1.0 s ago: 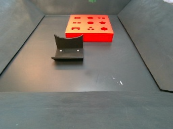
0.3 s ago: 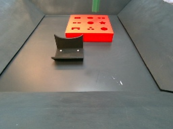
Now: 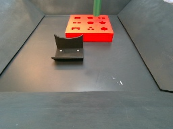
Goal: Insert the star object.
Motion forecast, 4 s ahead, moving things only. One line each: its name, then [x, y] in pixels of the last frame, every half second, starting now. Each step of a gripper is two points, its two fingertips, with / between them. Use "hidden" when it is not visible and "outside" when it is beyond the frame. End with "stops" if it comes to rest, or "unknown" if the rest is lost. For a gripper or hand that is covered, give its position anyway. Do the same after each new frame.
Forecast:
green star peg: [97, 8] [100, 8] [99, 9] [100, 10] [102, 10] [104, 11] [104, 12] [103, 13] [103, 13]
robot gripper: outside outside outside outside outside outside [101, 3]/[108, 2] [100, 7]/[106, 6] [99, 9]/[106, 8]

